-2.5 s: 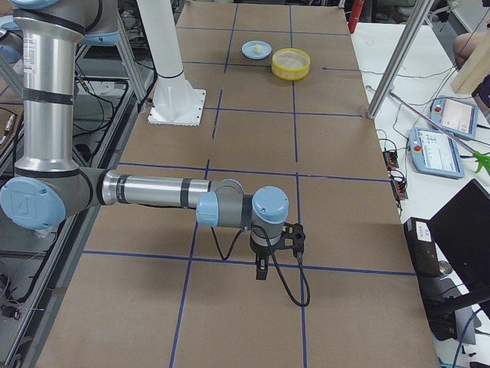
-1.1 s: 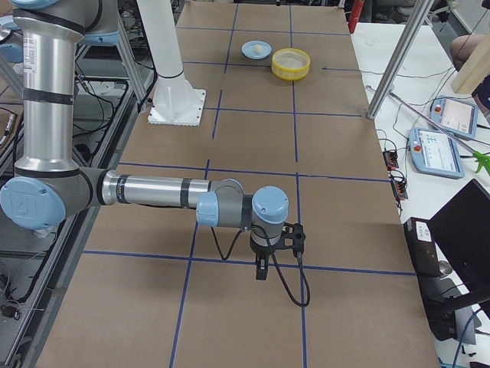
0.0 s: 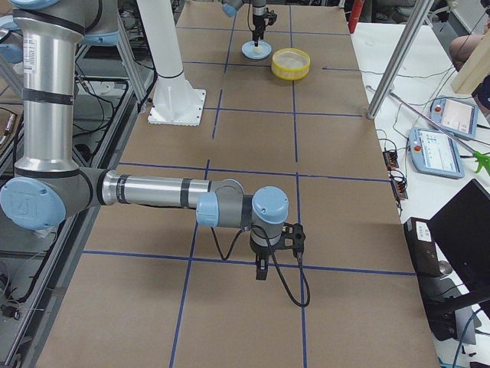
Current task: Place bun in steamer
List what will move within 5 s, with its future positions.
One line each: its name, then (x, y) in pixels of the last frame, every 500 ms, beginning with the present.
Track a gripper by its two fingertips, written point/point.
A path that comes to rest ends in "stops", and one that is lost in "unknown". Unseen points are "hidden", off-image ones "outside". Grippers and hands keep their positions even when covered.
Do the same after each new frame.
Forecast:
white bun: (257, 49) (257, 49) (257, 49) (257, 49) (257, 48) (257, 48) (262, 48) (275, 49) (287, 50) (290, 54) (287, 58)
right gripper: (256, 46)/(256, 42) (255, 49)/(256, 45) (255, 51)/(256, 48) (255, 53)/(256, 49) (255, 52)/(256, 48) (256, 51)/(256, 48) (261, 51)/(261, 48) (274, 52)/(274, 49) (286, 53)/(286, 50) (290, 56)/(290, 53) (288, 62)/(288, 58)

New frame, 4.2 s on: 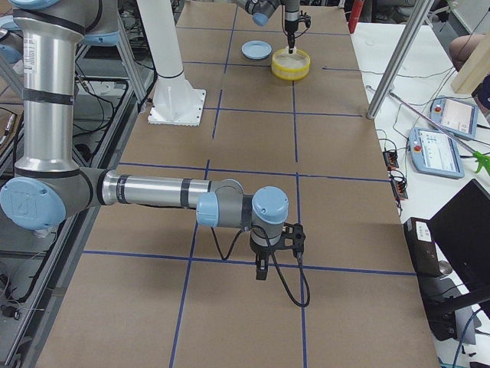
white bun: (292, 51) (289, 55) (286, 60) stops
right gripper: (291, 53)/(291, 50) (289, 58)/(289, 55) (287, 64)/(287, 60) (286, 66)/(286, 61) (292, 55)/(292, 51) (299, 43)/(299, 39) outside outside outside outside outside

